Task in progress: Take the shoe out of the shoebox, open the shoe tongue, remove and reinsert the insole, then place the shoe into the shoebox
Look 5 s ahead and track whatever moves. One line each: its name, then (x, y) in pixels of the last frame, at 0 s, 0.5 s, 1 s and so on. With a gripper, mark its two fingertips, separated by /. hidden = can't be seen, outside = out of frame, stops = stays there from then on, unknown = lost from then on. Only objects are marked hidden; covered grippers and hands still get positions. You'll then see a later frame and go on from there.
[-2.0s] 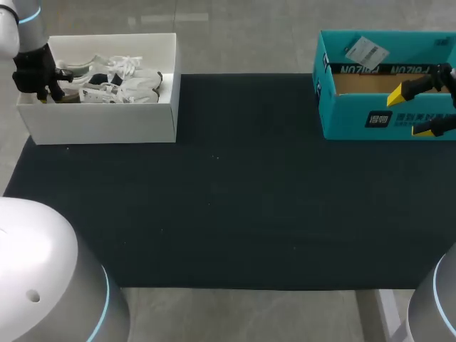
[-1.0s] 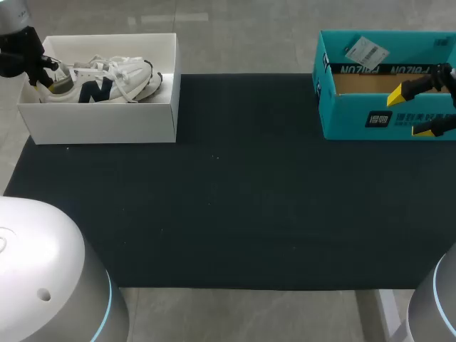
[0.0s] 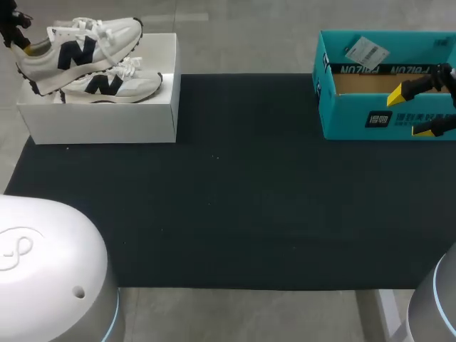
white sneaker with black logo: (77, 55) (73, 45) (77, 48) (89, 51) (107, 53) (139, 65) (165, 73) (166, 73) (175, 75) (218, 92) (244, 103)
robot's left gripper: (27, 58)/(24, 58) (22, 49)/(20, 49) (22, 50)/(20, 49) (34, 46)/(31, 45) (49, 53)/(47, 52) (83, 64)/(80, 62) (105, 67)/(102, 65) (104, 67)/(102, 66) (108, 66)/(105, 65) (150, 81)/(147, 79) (182, 96)/(179, 95)

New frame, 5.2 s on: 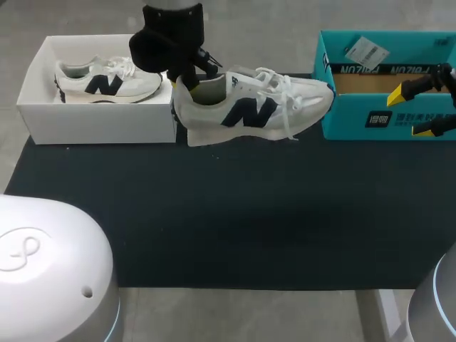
white sneaker with black logo: (250, 105) (257, 125) (265, 144) (272, 163) (276, 185) (283, 195) (284, 202) (278, 203) (275, 202) stops
robot's left gripper: (185, 96)/(182, 95) (195, 93)/(194, 91) (205, 110)/(203, 107) (214, 142)/(212, 140) (219, 165)/(217, 163) (230, 186)/(227, 184) (232, 188)/(229, 186) (227, 190)/(225, 188) (236, 190)/(223, 178) (250, 174)/(221, 153) (233, 163)/(193, 156)

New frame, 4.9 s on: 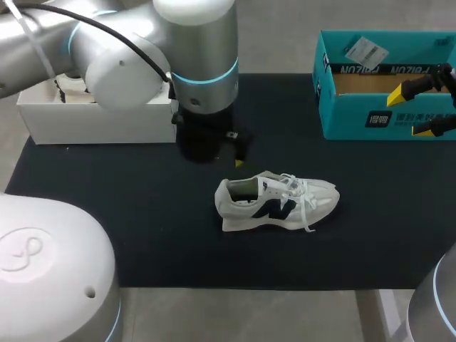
robot's left gripper: (236, 161)/(198, 151) (227, 164)/(187, 172) (223, 157)/(189, 180) (209, 154)/(185, 185) (204, 151)/(192, 187) (198, 165)/(194, 198) (205, 182)/(210, 212) (217, 192)/(222, 221) (225, 194)/(229, 222) (229, 186)/(232, 214) (231, 192)/(233, 214)

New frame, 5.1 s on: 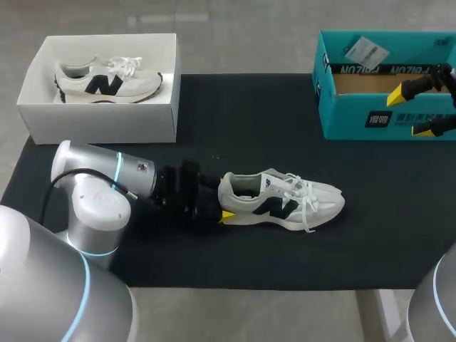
robot's right gripper: (387, 104)/(409, 130) (387, 104)/(409, 130) (374, 110)/(397, 135) (319, 123)/(350, 143) (284, 138)/(320, 154) (263, 159)/(300, 170) (252, 181)/(289, 188) (258, 186)/(295, 188) (273, 184)/(300, 184) (302, 180)/(309, 181) (308, 185)/(309, 185)

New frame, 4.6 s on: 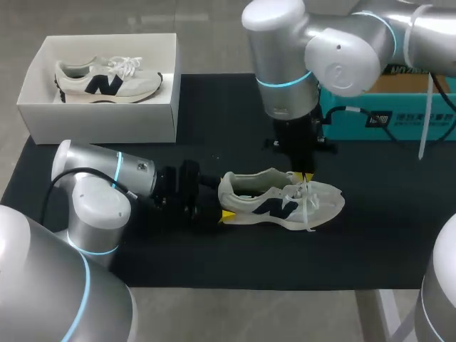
robot's right gripper: (305, 181)/(307, 181) (312, 187)/(314, 187) (329, 193)/(336, 197) (322, 192)/(336, 201) (302, 163)/(336, 180) (265, 146)/(301, 156) (262, 149)/(291, 153) (264, 149)/(288, 141) (262, 152)/(284, 136) (266, 164)/(280, 149) (273, 157)/(274, 157)

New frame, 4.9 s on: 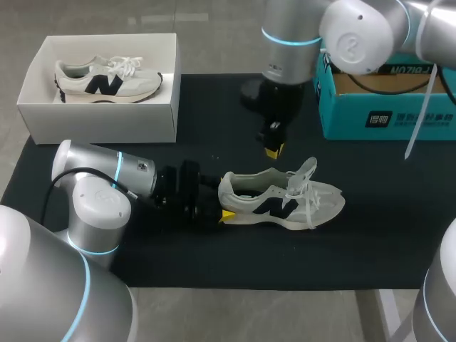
robot's right gripper: (273, 159)/(276, 156) (272, 161)/(272, 161) (271, 170)/(271, 170) (268, 172)/(268, 172) (271, 184)/(271, 184) (275, 193)/(275, 193) stops

